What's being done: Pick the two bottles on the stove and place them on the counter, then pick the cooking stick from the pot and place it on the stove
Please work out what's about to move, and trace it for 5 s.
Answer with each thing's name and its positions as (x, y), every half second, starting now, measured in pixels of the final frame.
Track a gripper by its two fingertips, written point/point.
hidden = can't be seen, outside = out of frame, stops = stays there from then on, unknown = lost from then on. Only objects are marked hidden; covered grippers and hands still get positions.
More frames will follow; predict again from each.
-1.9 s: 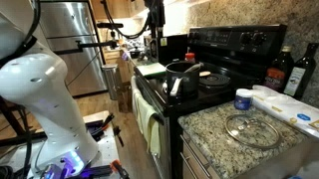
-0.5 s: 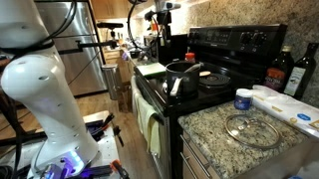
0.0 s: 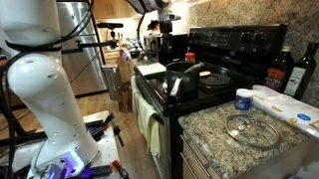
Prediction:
small spice bottle with black cap: (175, 68) (175, 68) (175, 68) (175, 68) (175, 68) (175, 68) (175, 68) (175, 68) (175, 68) (177, 63) (178, 46)
gripper: (170, 53)/(166, 52) (173, 57)/(168, 57) (177, 61)/(170, 60) (177, 62)/(170, 61) (175, 63)/(172, 62) (176, 63)/(172, 62) (180, 61)/(171, 59) (179, 61)/(172, 60) (178, 62)/(173, 61) (179, 58)/(175, 57) (180, 39)/(176, 39)

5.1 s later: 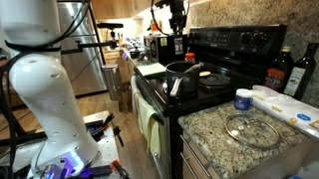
small spice bottle with black cap: (178, 44) (193, 34) (215, 31) (231, 40) (223, 66) (208, 89) (198, 100) (200, 110) (203, 113) stops
gripper: (181, 37)/(176, 37) (194, 23)/(190, 24) (217, 18)/(212, 19) (236, 25)/(232, 26) (227, 56)/(224, 54) (208, 85)/(207, 80) (200, 94)/(200, 90) (201, 103)/(200, 98) (204, 107)/(203, 101) (206, 108)/(203, 98) (214, 98)/(211, 86)

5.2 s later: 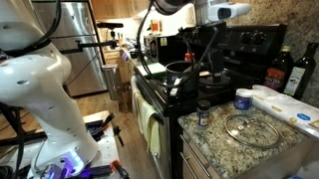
large spice bottle with red cap: (189, 64) (189, 64) (189, 64) (189, 64) (189, 64) (189, 64) (189, 64) (189, 64) (190, 63) (194, 52) (200, 35)
gripper: (217, 83)/(212, 74) (204, 24)/(197, 27) (184, 21)/(177, 26) (190, 38)/(182, 39) (191, 50)/(183, 48) (192, 53)/(185, 51) (194, 57)/(188, 55) (191, 58)/(186, 57) (191, 59)/(187, 57) (193, 47)/(189, 47) (198, 24)/(194, 24)

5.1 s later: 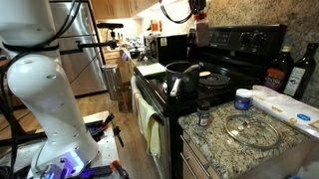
large spice bottle with red cap: (202, 30) (220, 29) (223, 46) (220, 56) (219, 67) (226, 85) (230, 103) (228, 116) (221, 119) (217, 121) (216, 121)
gripper: (202, 19)/(198, 20) (220, 15)/(216, 16) (223, 32)/(221, 30) (216, 47)/(216, 43) (215, 55)/(216, 51) (226, 75)/(228, 69) (230, 92)/(231, 84) (227, 107)/(229, 98) (219, 112)/(223, 102) (214, 114)/(219, 105) (214, 113)/(221, 99)

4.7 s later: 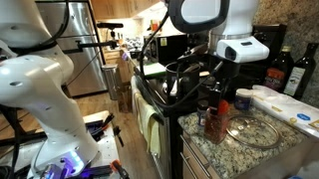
gripper: (214, 114)/(219, 103) (216, 112)/(224, 97) (229, 80)/(237, 68) (212, 52)/(214, 49) (194, 48)/(191, 49) (193, 48)/(188, 50) (194, 48)/(184, 54) (194, 49)/(184, 54) (194, 48)/(177, 53) (193, 50)/(175, 55) (198, 59)/(177, 61)

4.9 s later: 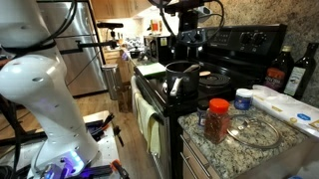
wooden cooking spatula: (187, 73) (187, 73) (187, 73) (185, 73) (185, 74) (187, 68) (187, 60) (185, 50) (182, 41) (173, 42) (173, 44)
gripper: (197, 58)/(176, 60) (198, 63)/(177, 63) (198, 69)/(176, 67) (194, 73)/(182, 72) (191, 73)/(185, 73) (195, 67)/(187, 67) (197, 56)/(189, 55) (195, 46)/(187, 45) (187, 38)/(180, 38) (174, 47)/(169, 45) (175, 48)/(170, 46)

